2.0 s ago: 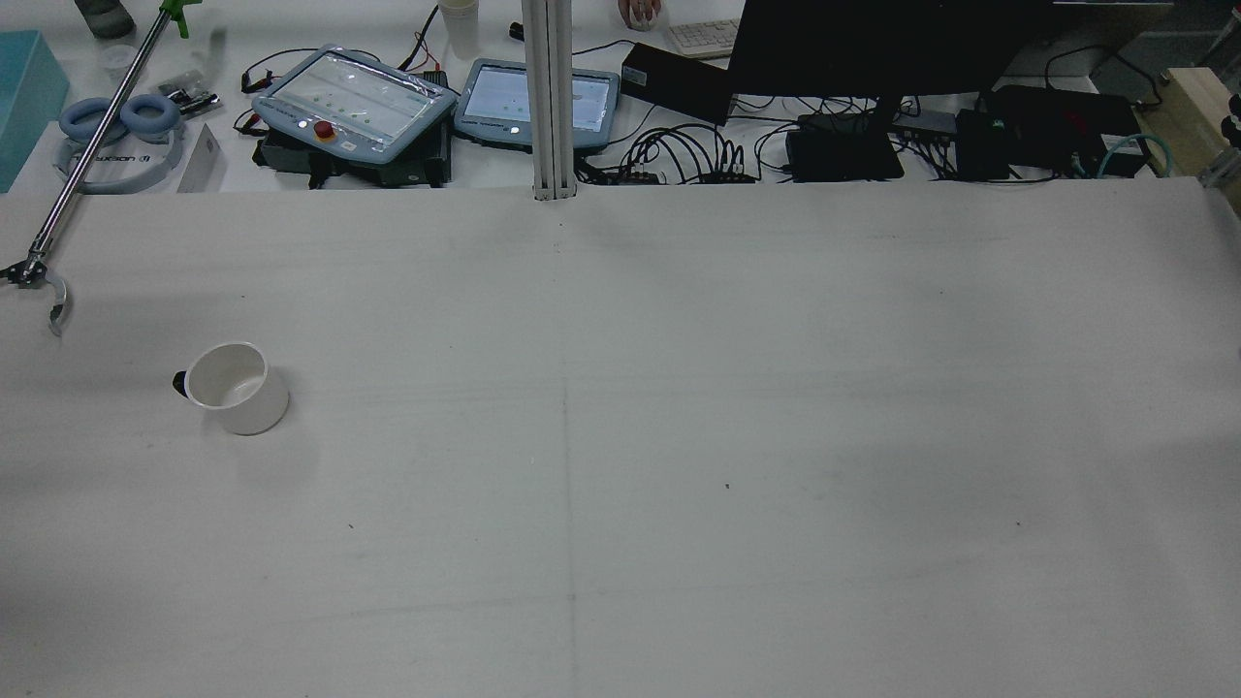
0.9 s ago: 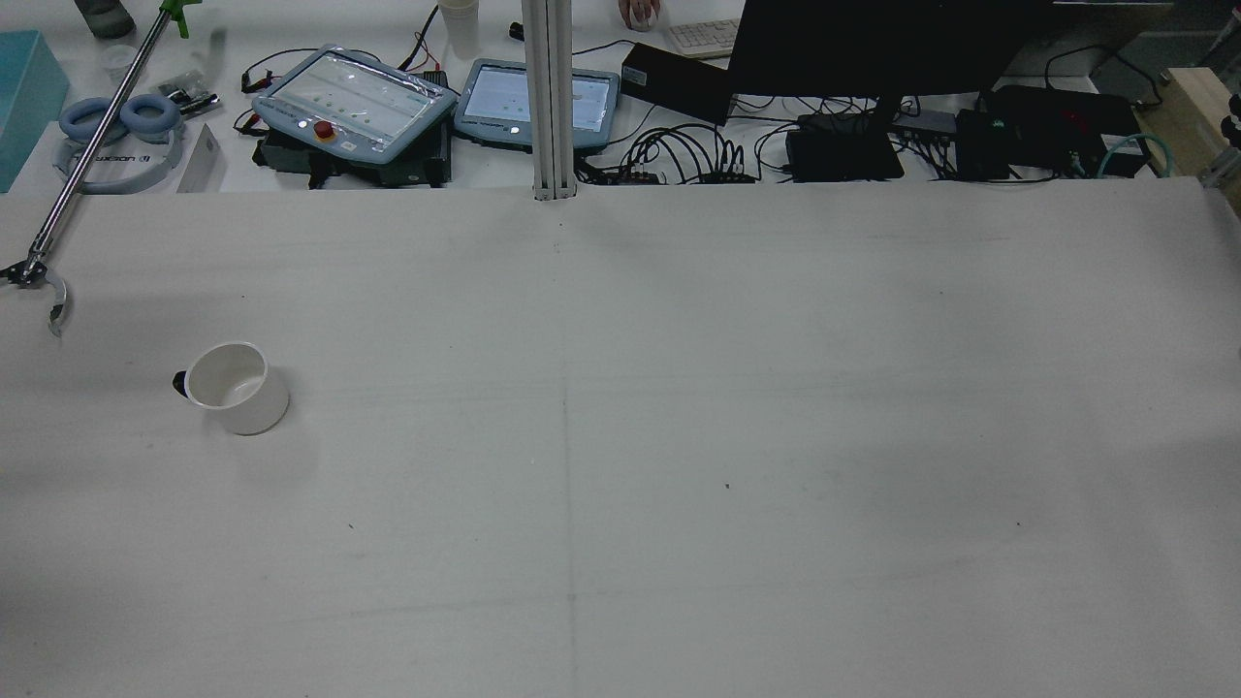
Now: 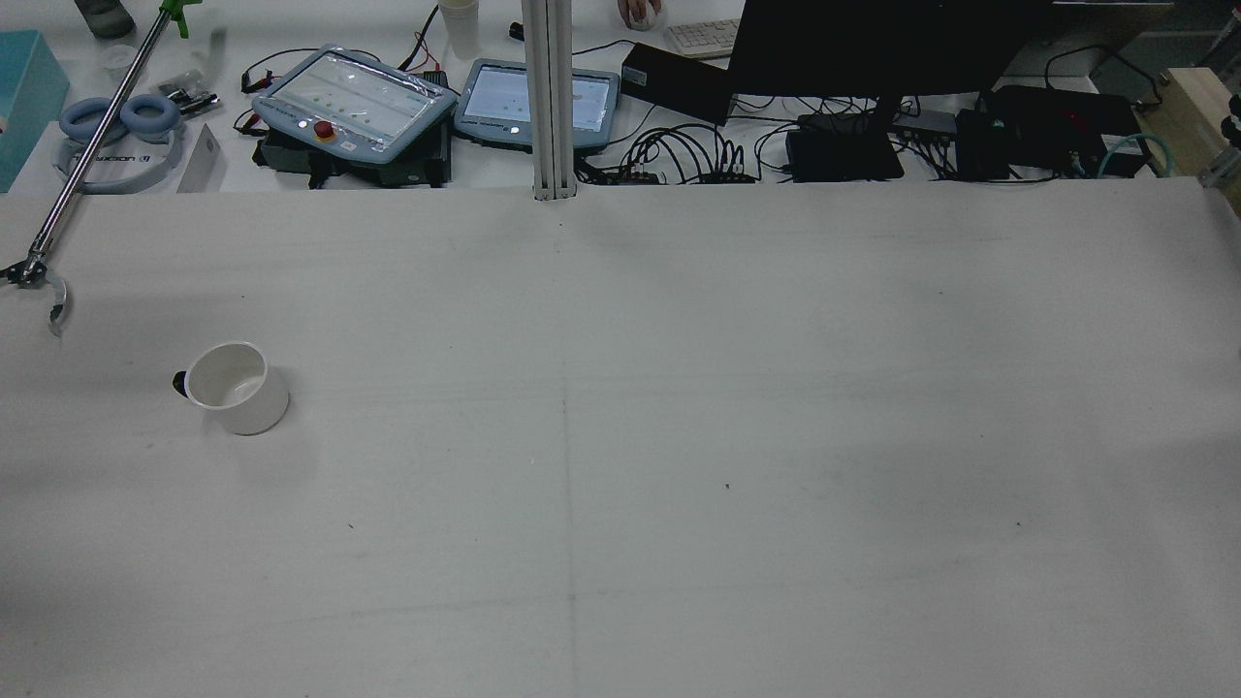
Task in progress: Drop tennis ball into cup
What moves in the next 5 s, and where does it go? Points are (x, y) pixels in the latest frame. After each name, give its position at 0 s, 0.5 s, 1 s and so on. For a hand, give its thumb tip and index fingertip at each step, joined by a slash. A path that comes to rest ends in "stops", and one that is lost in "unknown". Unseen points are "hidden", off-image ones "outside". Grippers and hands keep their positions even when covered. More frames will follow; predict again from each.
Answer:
robot's left hand: outside outside outside outside outside outside outside outside outside outside (154, 236)

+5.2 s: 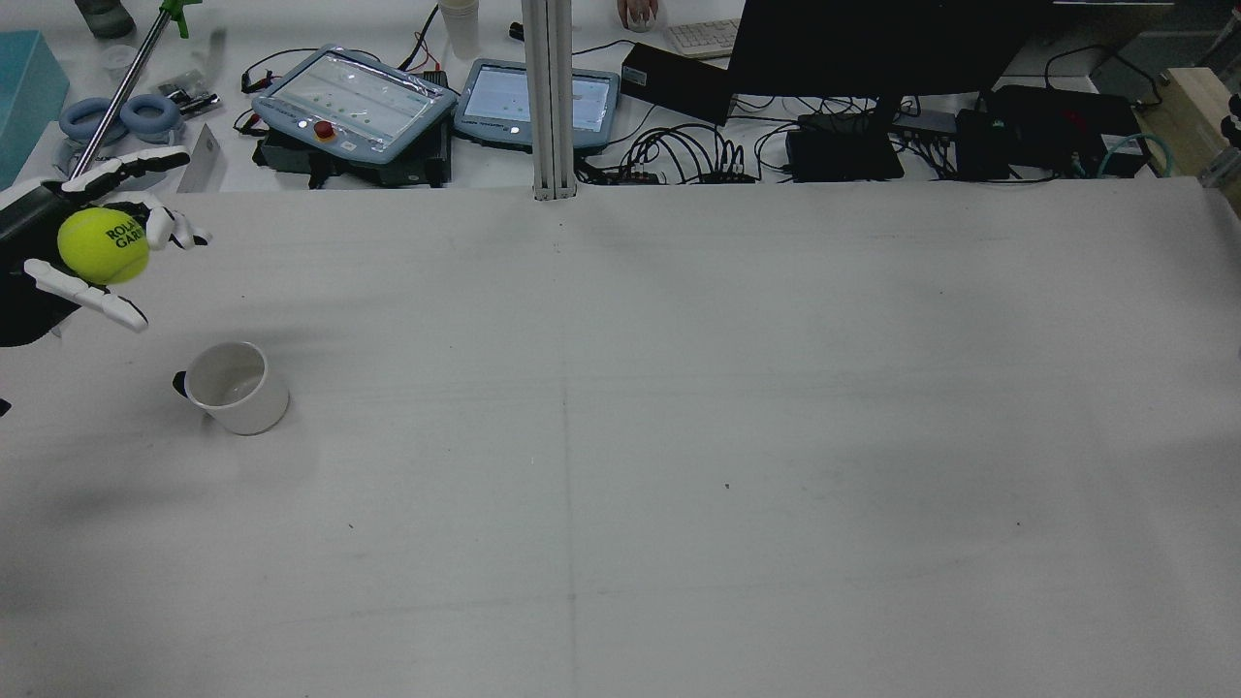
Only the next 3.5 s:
yellow tennis ball: (103, 246) (149, 270) (179, 310) (209, 350) (233, 385) (233, 397) stops
left robot hand: (143, 326)/(157, 246) (184, 344)/(199, 270) (206, 360)/(217, 288) (229, 377)/(236, 305) (235, 378)/(247, 301) (181, 327)/(229, 225) (103, 264)/(155, 176) outside
human hand on the right: (657, 12)/(644, 23) (657, 12)/(644, 23) (657, 12)/(644, 23) (657, 12)/(644, 23) (657, 12)/(644, 23) (657, 11)/(643, 23) (631, 9)/(617, 25) (531, 23)/(520, 39)

